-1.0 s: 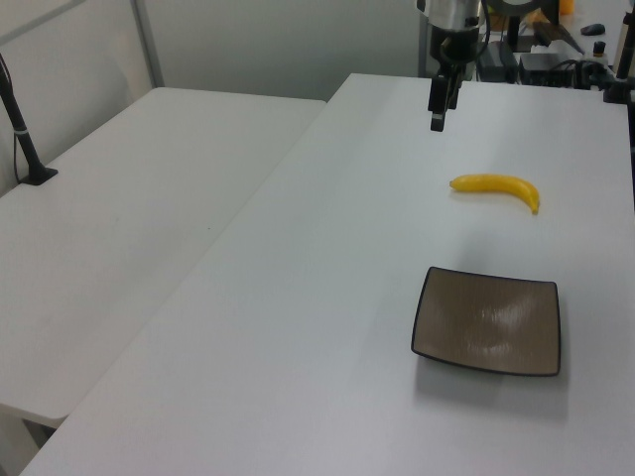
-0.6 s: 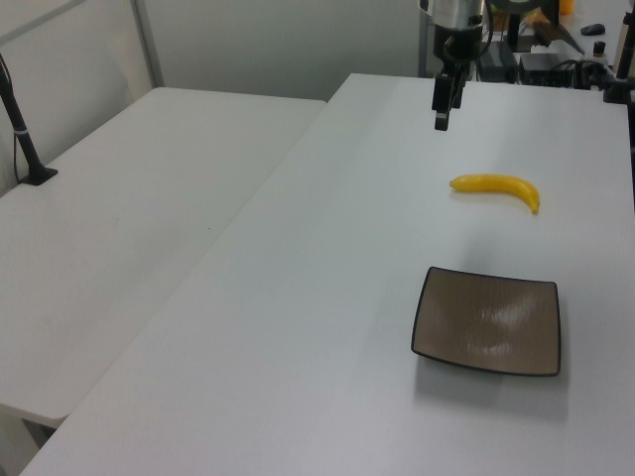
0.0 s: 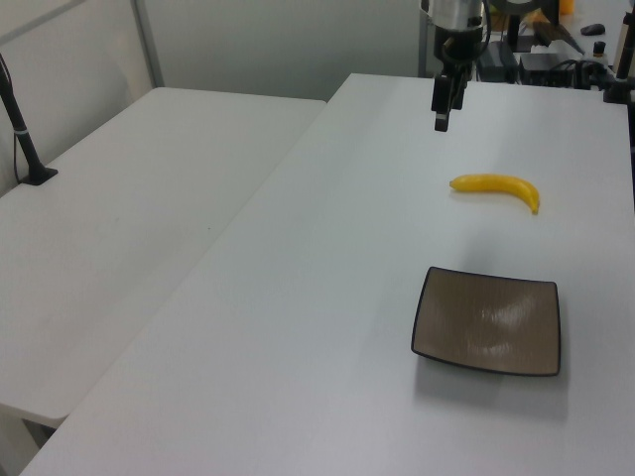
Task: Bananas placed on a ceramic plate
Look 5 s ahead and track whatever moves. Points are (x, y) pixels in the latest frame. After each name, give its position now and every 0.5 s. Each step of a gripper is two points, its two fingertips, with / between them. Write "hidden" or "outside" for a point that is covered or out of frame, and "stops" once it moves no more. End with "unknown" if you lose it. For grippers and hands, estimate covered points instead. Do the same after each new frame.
yellow banana: (499, 186) (499, 186) (499, 186) (499, 186) (499, 186) (499, 186) (499, 184) (492, 173) (485, 164) (478, 187) (481, 227)
gripper: (455, 110)/(442, 130) (458, 114)/(444, 134) (470, 115)/(456, 136) (493, 115)/(483, 138) (513, 126)/(505, 149) (511, 165)/(505, 188) (509, 183)/(508, 191) (497, 171)/(495, 179) (493, 161)/(491, 168) (485, 186)/(485, 195) (485, 225)/(486, 235)

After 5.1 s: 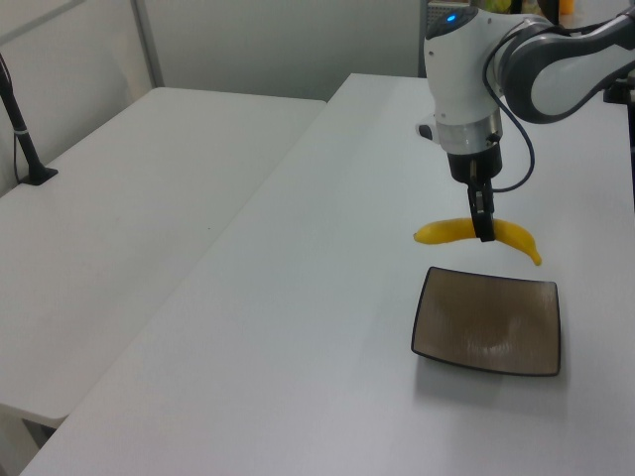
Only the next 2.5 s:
yellow banana: (481, 233) (470, 297) (494, 313) stops
gripper: (487, 230)/(487, 241) (486, 245)/(485, 271) (472, 211)/(468, 244) (461, 130)/(455, 156) (474, 105)/(462, 123) (473, 105)/(462, 124)

